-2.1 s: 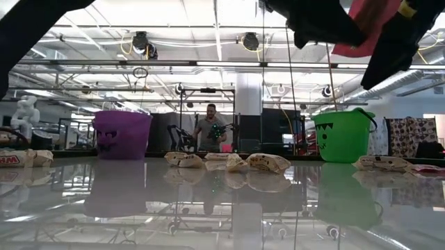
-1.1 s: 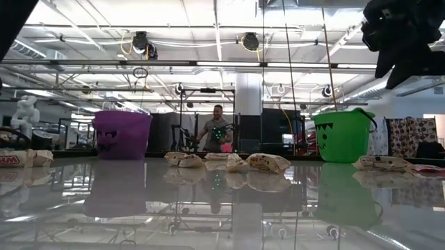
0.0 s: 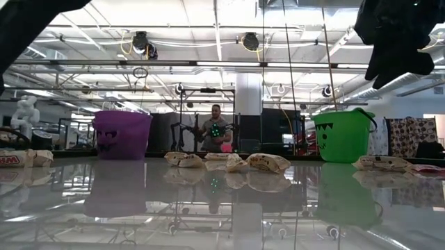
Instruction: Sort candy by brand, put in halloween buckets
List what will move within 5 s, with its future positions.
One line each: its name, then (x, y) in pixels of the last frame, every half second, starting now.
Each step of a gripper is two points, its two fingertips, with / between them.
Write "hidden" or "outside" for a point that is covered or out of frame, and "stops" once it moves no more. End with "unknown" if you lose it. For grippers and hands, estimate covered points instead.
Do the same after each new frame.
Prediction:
red candy packet: (427, 169) (427, 169) (427, 169) (427, 169) (427, 169) (415, 153) (388, 115) hidden hidden hidden hidden
robot's left gripper: outside outside outside (295, 27)/(307, 14) (288, 31)/(300, 20) (288, 30)/(302, 17) (273, 32)/(285, 19) (215, 55)/(214, 55) (182, 71)/(175, 76) (217, 88)/(219, 82) (240, 71)/(244, 59)
robot's right gripper: (368, 81)/(374, 89) (366, 81)/(372, 89) (380, 90)/(389, 96) (398, 124)/(409, 125) (438, 164)/(437, 158) (442, 176)/(441, 175) (400, 127)/(400, 127) outside outside outside outside

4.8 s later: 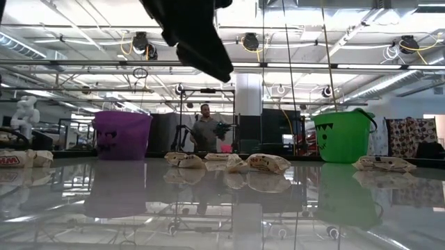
tan Whoppers candy packet: (268, 163) (268, 163) (268, 163) (268, 163) (268, 163) (268, 163) (268, 163) (269, 163) (266, 142) (259, 95) (277, 70)
tan Whoppers candy packet: (236, 163) (236, 163) (236, 163) (236, 163) (236, 163) (236, 163) (236, 163) (236, 164) (229, 163) (221, 162) (224, 162)
robot's left gripper: (229, 81)/(231, 72) (251, 61)/(257, 48) (262, 65)/(273, 50) (239, 92)/(248, 85) (216, 114)/(216, 114) (216, 114)/(216, 113) (249, 125)/(249, 124) (273, 139)/(269, 137) (253, 178)/(252, 178) (248, 97)/(248, 97) (271, 61)/(272, 60)
robot's right gripper: outside outside outside/(395, 6) (346, 44)/(343, 51) (345, 108)/(348, 111) (363, 133)/(365, 135) (380, 133)/(380, 137) (384, 129)/(384, 134) (381, 127)/(381, 133) (377, 127)/(378, 132) (361, 106)/(367, 116)

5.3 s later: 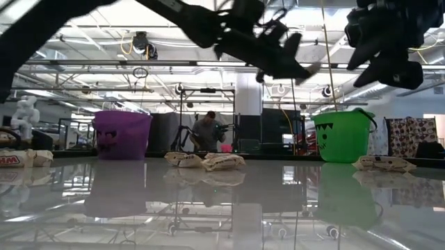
tan Whoppers candy packet: (308, 73) (327, 82) (326, 96) (323, 99) (322, 100) hidden hidden hidden hidden hidden hidden
robot's left gripper: (308, 74)/(308, 73) (334, 86)/(335, 86) (327, 97)/(328, 97) (324, 103)/(324, 103) (323, 100)/(324, 100) (325, 102)/(331, 100) (317, 88)/(326, 84) (277, 91)/(283, 88) (220, 119)/(221, 114) (210, 141)/(216, 142) (215, 152)/(221, 152)
robot's right gripper: (349, 73)/(355, 88) (349, 68)/(358, 84) (343, 70)/(353, 85) (340, 72)/(349, 87) (342, 69)/(352, 85) (342, 69)/(352, 85) (343, 68)/(353, 84) (343, 69)/(352, 85) (336, 72)/(344, 86) (332, 72)/(340, 86) (324, 69)/(333, 83)

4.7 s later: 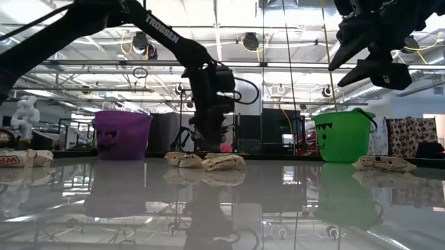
tan Whoppers candy packet: (218, 157) (218, 157) (218, 156) (261, 122) (293, 96) (317, 77) (318, 85) (319, 93) (320, 103) (321, 108) (322, 107)
robot's left gripper: (211, 145)/(217, 145) (215, 160)/(221, 160) (214, 160)/(215, 160) (247, 129)/(247, 129) (310, 72)/(311, 72) (323, 76)/(323, 75) (323, 98)/(324, 97) (322, 97)/(323, 97) (322, 106)/(328, 103) (324, 107)/(330, 103) (325, 112)/(330, 108)

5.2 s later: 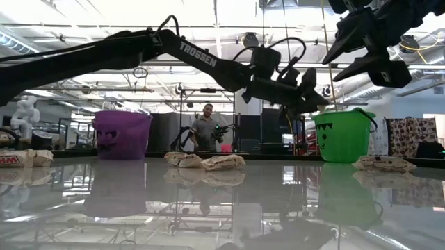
tan Whoppers candy packet: (322, 106) (309, 118) (297, 150) (295, 158) (295, 158) (295, 158) (295, 158) (295, 158) (295, 158) (295, 158) (291, 140)
robot's left gripper: (326, 107)/(331, 102) (322, 105)/(329, 96) (323, 105)/(329, 95) (264, 107)/(268, 105) (209, 98)/(213, 96) (170, 73)/(176, 73) (150, 89)/(158, 88) (158, 89)/(166, 87) stops
robot's right gripper: (323, 67)/(333, 82) (319, 62)/(328, 78) (318, 57)/(326, 73) (310, 54)/(317, 70) (275, 55)/(281, 65) (273, 127)/(278, 128) (293, 144)/(297, 142) (299, 138)/(301, 135) (290, 149)/(292, 146) (290, 164)/(293, 161) (287, 142)/(287, 142)

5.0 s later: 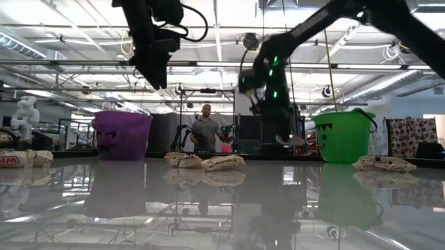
tan Whoppers candy packet: (291, 140) (311, 97) hidden hidden hidden hidden hidden hidden hidden hidden hidden
robot's left gripper: (158, 89)/(164, 88) (139, 90)/(144, 90) (112, 98)/(118, 97) (96, 97)/(101, 93) (112, 89)/(116, 82) (134, 78)/(141, 66) (112, 87)/(111, 77) (67, 119)/(54, 115) (18, 150)/(5, 152) (13, 156)/outside outside
robot's right gripper: (287, 142)/(287, 142) (301, 92)/(301, 91) (330, 110)/(330, 110) (334, 112)/(337, 111) (322, 101)/(328, 100) (291, 65)/(296, 71) (237, 8)/(240, 24) (210, 17)/(214, 38) (208, 31)/(212, 52) (209, 34)/(211, 53) (212, 40)/(214, 57)

